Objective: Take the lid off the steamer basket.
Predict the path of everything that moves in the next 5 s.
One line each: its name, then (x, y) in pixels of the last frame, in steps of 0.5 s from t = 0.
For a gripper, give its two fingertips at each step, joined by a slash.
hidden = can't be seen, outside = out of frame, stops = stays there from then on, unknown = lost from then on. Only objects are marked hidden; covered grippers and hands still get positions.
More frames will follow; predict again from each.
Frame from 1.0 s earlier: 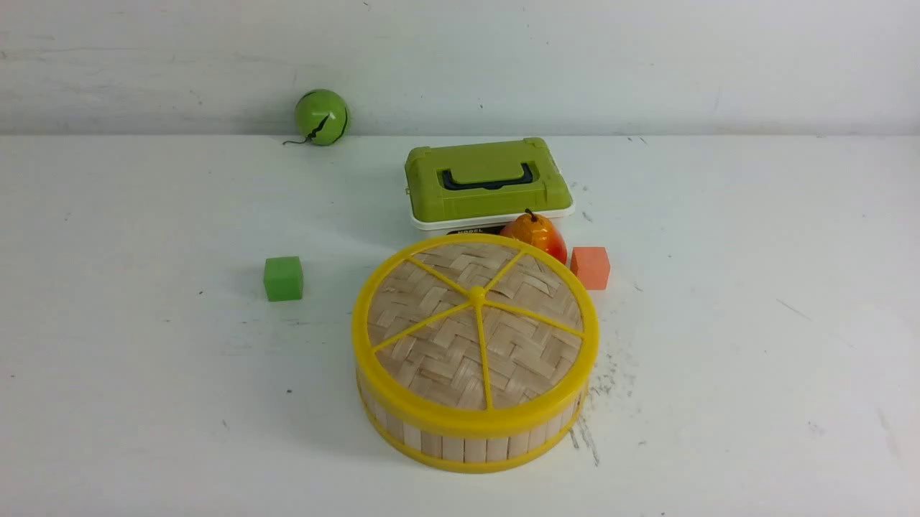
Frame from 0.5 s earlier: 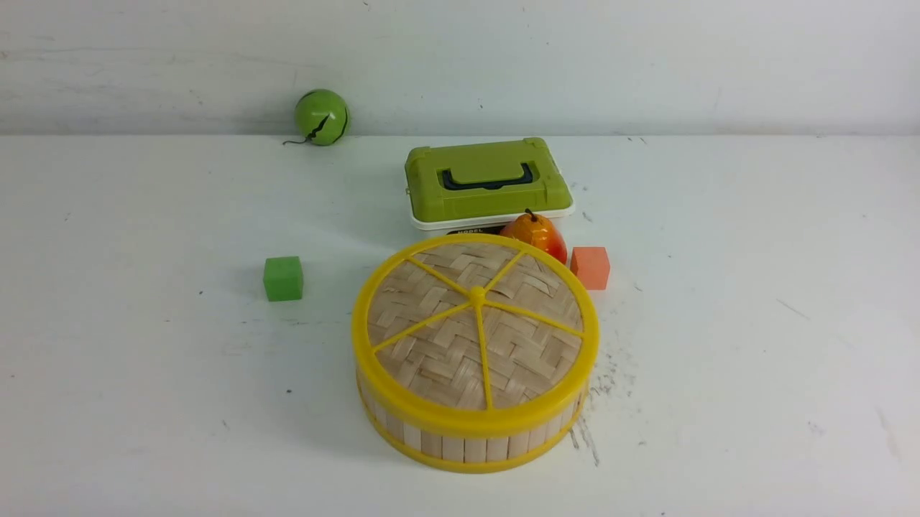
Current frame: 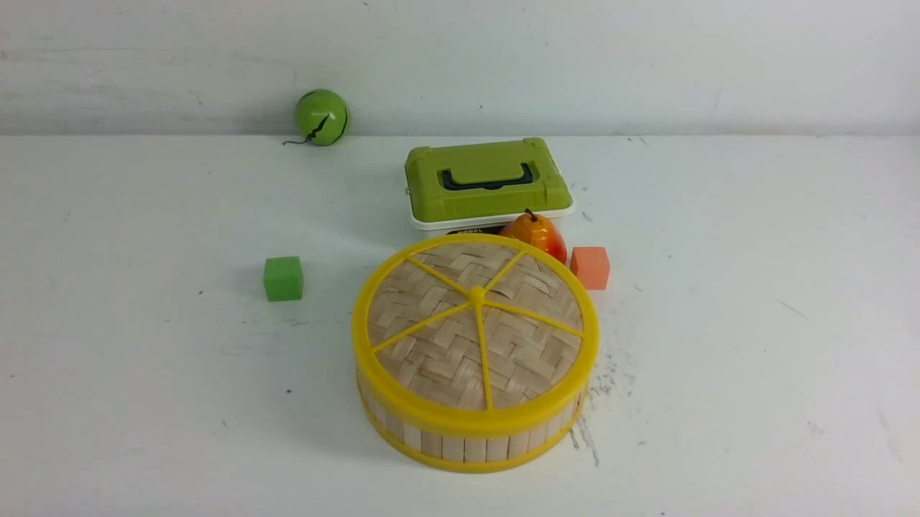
yellow-rimmed woven steamer lid: (476, 332) (476, 332) (476, 332) (476, 332) (476, 332) (476, 332) (493, 296) (722, 327) (742, 376) (733, 389) (733, 391)
robot's right gripper: outside outside outside (689, 292)/(691, 291) (471, 280)/(503, 258) (463, 306)/(490, 286) (474, 289)/(485, 282) (745, 232)/(759, 227) (726, 349)/(738, 346) (771, 254)/(808, 250) outside

